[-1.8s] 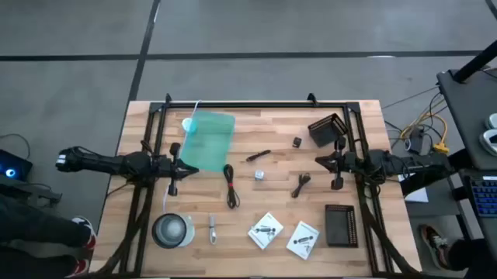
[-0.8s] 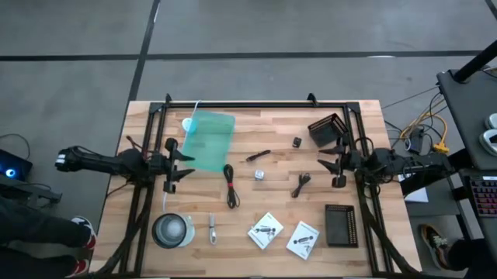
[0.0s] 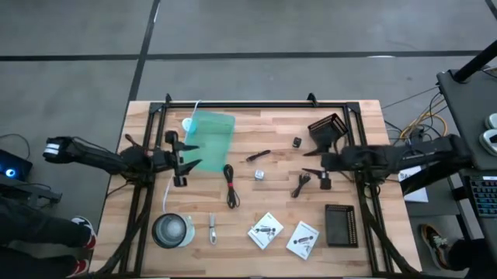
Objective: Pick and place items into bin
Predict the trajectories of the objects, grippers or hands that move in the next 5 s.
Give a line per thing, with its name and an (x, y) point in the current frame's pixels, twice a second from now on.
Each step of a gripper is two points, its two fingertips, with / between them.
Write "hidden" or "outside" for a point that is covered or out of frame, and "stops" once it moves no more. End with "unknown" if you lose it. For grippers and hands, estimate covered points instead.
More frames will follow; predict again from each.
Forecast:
black coiled cable: (301, 185) (301, 185) (301, 185) (301, 185) (301, 185) (283, 177) (270, 169) (260, 160) (261, 158) stops
robot's left gripper: (203, 149)/(205, 160) (208, 151)/(210, 163) (211, 152)/(214, 163) (213, 152)/(215, 163) (212, 151)/(215, 162) (212, 151)/(215, 162) (219, 155)/(221, 166) (240, 155)/(242, 170) (260, 154)/(262, 169) (262, 147)/(265, 162) (263, 152)/(264, 159)
robot's right gripper: (301, 169)/(302, 157) (298, 184)/(296, 173) (302, 193)/(298, 183) (303, 188)/(300, 181) (302, 186)/(302, 186) (296, 184)/(296, 184) (268, 166)/(268, 165) (264, 161)/(264, 160) stops

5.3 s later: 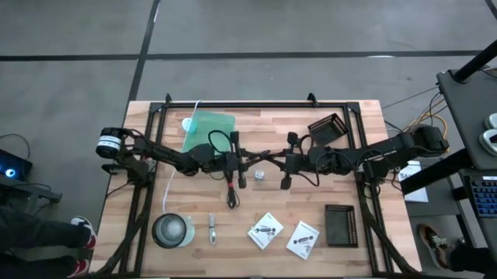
robot's left gripper: (265, 154)/(265, 155) (263, 149)/(263, 149) (251, 136)/(251, 136) (235, 119)/(235, 119) (226, 113)/(226, 114) (220, 125)/(220, 125) (217, 127)/(218, 127) (216, 127)/(216, 128) (224, 121)/(225, 130) (251, 151)/(248, 160) (250, 153)/(249, 162)
robot's right gripper: (264, 158)/(264, 158) (266, 160)/(267, 153) (275, 167)/(276, 158) (281, 169)/(282, 162) stops

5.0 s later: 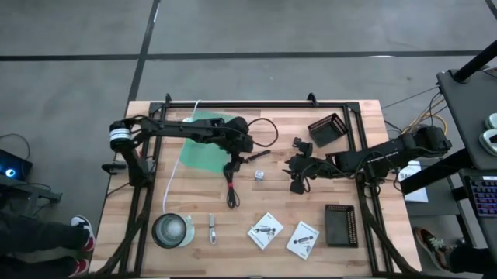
slim black cable bundle: (258, 156) (258, 156) (258, 156) (258, 156) (258, 156) (258, 155) (254, 149) (251, 143) hidden (200, 132) hidden
robot's left gripper: (250, 153)/(249, 162) (252, 156)/(250, 164) (252, 151)/(252, 160) (251, 152)/(252, 160) (250, 155)/(251, 162) (249, 158)/(249, 159) (247, 151)/(247, 152) (233, 139)/(233, 141) (207, 128)/(208, 129) (199, 124)/(204, 132) (221, 134)/(219, 144)

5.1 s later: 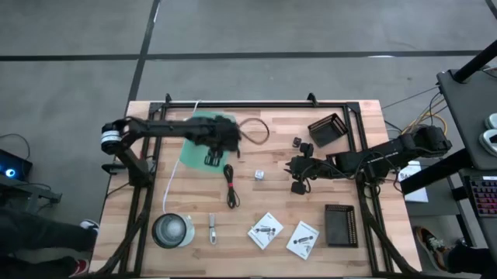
black cable with red tie: (231, 186) (231, 186) (231, 187) (231, 187) (233, 187) (230, 177) (225, 158) (221, 138) (218, 133) (217, 137) (215, 141)
robot's left gripper: (224, 140)/(222, 149) (233, 179)/(226, 185) (235, 186)/(228, 191) (236, 188)/(229, 192) (235, 191)/(234, 191) (243, 175)/(242, 176) (236, 140)/(235, 141) (224, 127)/(224, 129) (224, 130)/(224, 131) (219, 136)/(219, 137) (214, 136)/(216, 140)

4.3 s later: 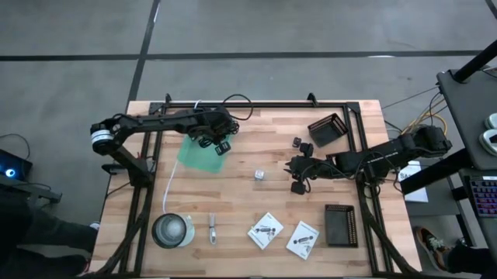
black cable with red tie: (217, 135) (215, 139) (213, 144) stops
robot's left gripper: (223, 134)/(224, 135) (214, 138)/(215, 139) (216, 134)/(218, 142) (231, 175)/(225, 183) (221, 210)/(212, 214) (221, 212)/(213, 216) (223, 214)/(216, 217) (217, 215)/(210, 218) (221, 211)/(215, 216) (220, 225)/(215, 231) (216, 229)/(212, 235)

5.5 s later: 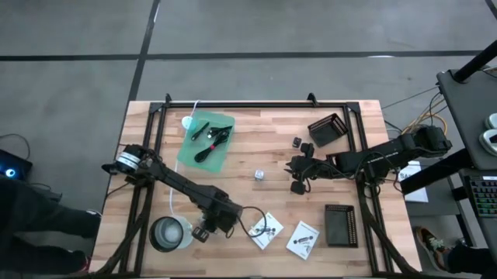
robot's left gripper: (215, 230)/(213, 232) (221, 198)/(221, 198) (218, 151)/(218, 153) (211, 133)/(211, 137) (229, 137)/(228, 145) (207, 133)/(207, 141) (191, 135)/(191, 144) (188, 134)/(188, 143) (189, 135)/(189, 143) stops
robot's right gripper: (285, 169)/(286, 166) (285, 169)/(286, 166) (284, 169)/(285, 166) (285, 170)/(286, 166) (285, 170)/(286, 166) (281, 170)/(282, 166) (265, 174)/(268, 162) (257, 177)/(260, 166) (256, 180)/(259, 169) (256, 179)/(259, 170) (257, 181)/(258, 176)

